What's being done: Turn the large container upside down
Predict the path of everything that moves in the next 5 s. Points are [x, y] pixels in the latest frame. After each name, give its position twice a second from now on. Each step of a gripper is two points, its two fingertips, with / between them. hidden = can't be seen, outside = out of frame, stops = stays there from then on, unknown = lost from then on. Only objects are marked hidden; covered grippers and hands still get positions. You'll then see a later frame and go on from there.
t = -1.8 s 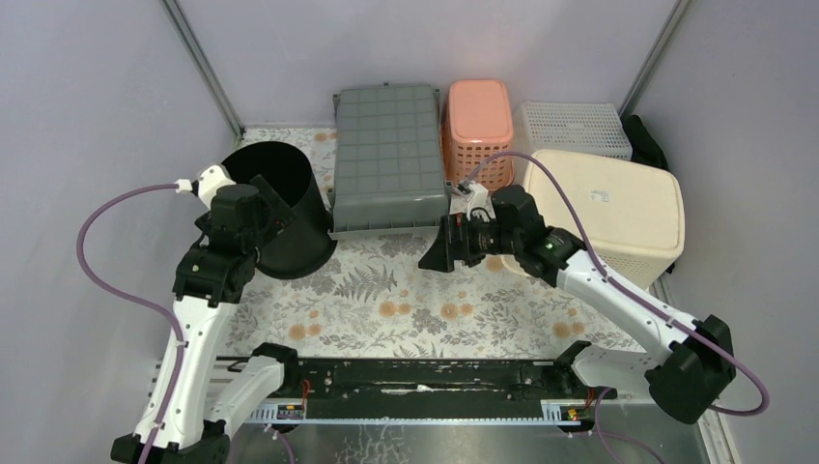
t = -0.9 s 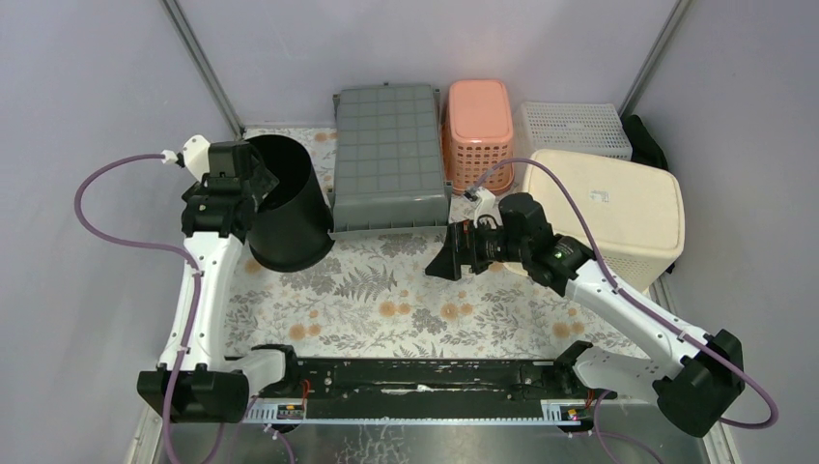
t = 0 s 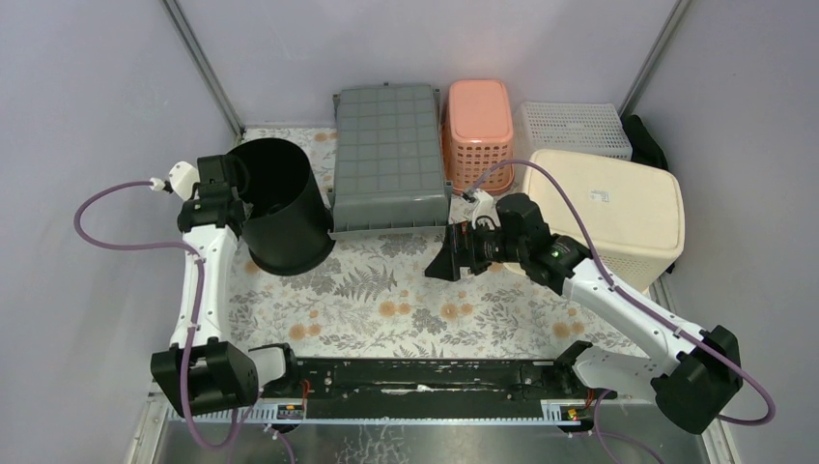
large black bucket: [278, 205] [279, 211] [274, 205] [275, 213] [277, 218] [279, 232] [289, 248] [316, 252] [345, 250] [363, 254] [388, 263]
grey plastic crate: [388, 160] [392, 162] [392, 162] [392, 162] [391, 162] [382, 157] [370, 153] stops
left gripper: [241, 192]/[255, 205] [233, 214]/[248, 211] [224, 217]/[238, 211] [225, 230]/[238, 223] [226, 238]/[240, 230] [230, 253]/[243, 245] [239, 265]/[251, 257] [257, 271]/[268, 261] [277, 267]/[287, 256] [296, 261]/[307, 250] [323, 252]/[338, 248]
right gripper: [425, 274]/[457, 281] [425, 277]/[456, 282] [424, 278]/[454, 282] [407, 273]/[433, 275] [392, 261]/[412, 262] [362, 252]/[382, 250] [342, 244]/[361, 240] [365, 233]/[381, 229] [396, 227]/[413, 223] [422, 232]/[446, 227] [429, 227]/[453, 222]

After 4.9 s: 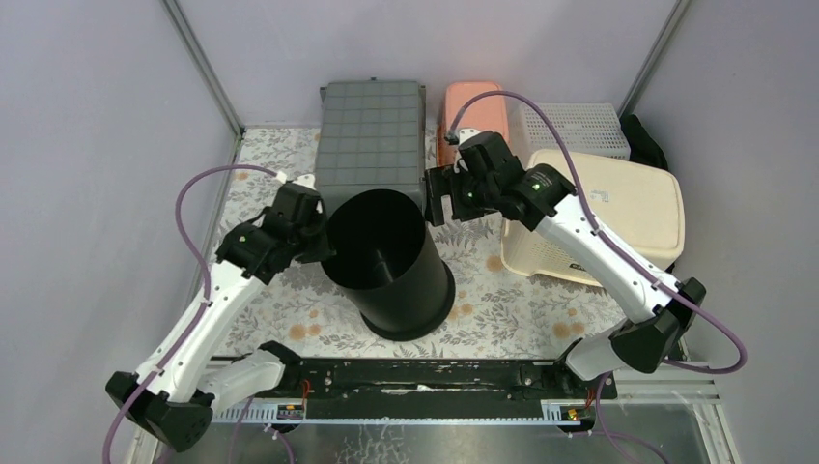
large black bucket: [386, 261] [396, 270] [406, 278] [408, 279] [408, 279] [408, 279] [411, 275] [405, 272] [381, 274] [356, 277] [339, 277]
left gripper: [324, 259]/[337, 251] [321, 210]/[349, 225] [319, 161]/[362, 198] [258, 159]/[329, 189] [234, 183]/[313, 206] [227, 195]/[308, 215] [222, 198]/[305, 217] [220, 195]/[304, 214] [221, 180]/[305, 202] [224, 167]/[307, 191] [229, 163]/[309, 189]
right gripper: [431, 226]/[456, 220] [416, 234]/[440, 230] [400, 243]/[424, 239] [361, 269]/[384, 264] [338, 280]/[365, 273] [334, 282]/[362, 274] [345, 278]/[366, 273] [359, 270]/[374, 269] [371, 255]/[390, 260] [380, 243]/[403, 254] [373, 246]/[398, 258]

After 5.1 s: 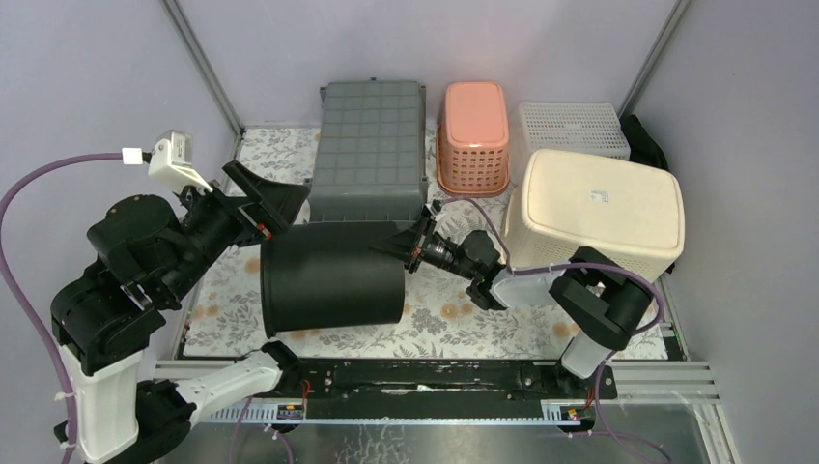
large black bucket: [334, 277] [326, 276] [283, 272] [234, 265] [252, 283] [264, 284] [281, 281] [317, 265] [307, 260] [283, 259] [270, 256]
left gripper: [230, 162]/[310, 188] [228, 159]/[296, 186] [248, 160]/[298, 192] [247, 151]/[302, 185] [253, 152]/[306, 187] [267, 153]/[315, 189] [288, 153]/[329, 191] [310, 153]/[345, 193] [313, 153]/[349, 192] [310, 153]/[347, 190] [296, 149]/[343, 184]
right gripper: [371, 246]/[397, 259] [361, 245]/[387, 258] [318, 236]/[344, 249] [270, 233]/[295, 247] [293, 256]/[317, 268] [328, 262]/[349, 278] [364, 274]/[373, 288] [385, 278]/[389, 292] [366, 277]/[372, 289] [340, 279]/[351, 289] [328, 302]/[346, 309]

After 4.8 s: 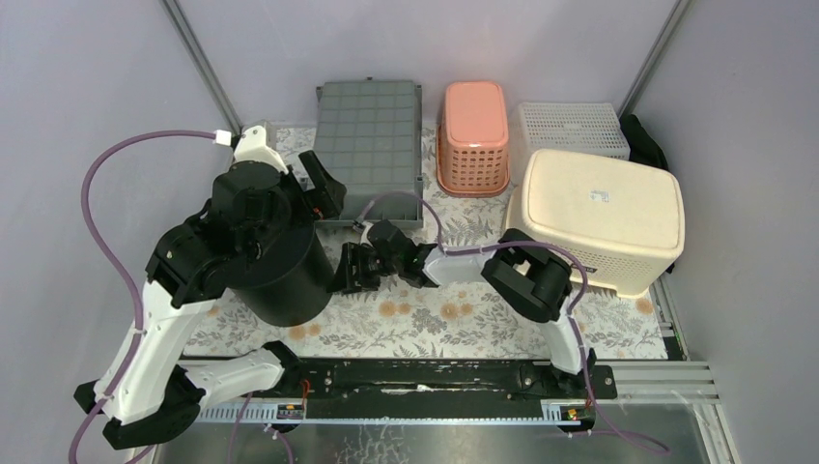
large black bucket: [271, 256] [266, 254] [232, 242] [228, 235] [226, 231] [225, 231] [221, 229] [203, 211] [216, 164] [227, 146] [227, 146]
left gripper: [307, 153]/[346, 188] [275, 142]/[338, 176] [250, 148]/[326, 178] [269, 152]/[331, 185] [280, 182]/[324, 222] [285, 222]/[317, 257] [283, 218]/[312, 241] [248, 181]/[273, 211] [249, 159]/[276, 181] [251, 148]/[278, 173] [278, 170]/[309, 196]
right gripper: [329, 286]/[344, 294] [325, 333]/[349, 339] [274, 314]/[296, 323] [293, 278]/[309, 286] [327, 233]/[346, 243] [372, 215]/[397, 224] [402, 217]/[429, 222] [404, 222]/[432, 225] [409, 229]/[435, 230] [417, 223]/[442, 227] [458, 223]/[472, 235]

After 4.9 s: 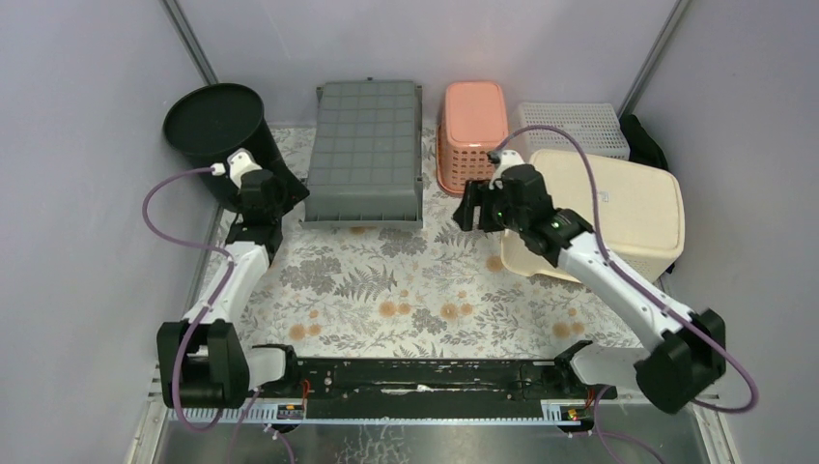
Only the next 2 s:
cream laundry basket: [596, 220] [596, 220] [606, 207] stops
left gripper: [278, 168]/[308, 194] [281, 181]/[311, 208] [288, 189]/[312, 219] [292, 189]/[314, 220] [294, 187]/[315, 219]
right gripper: [453, 218]/[466, 231] [491, 257]/[509, 265] [516, 254]/[535, 263] [523, 251]/[543, 259] [525, 250]/[545, 259]

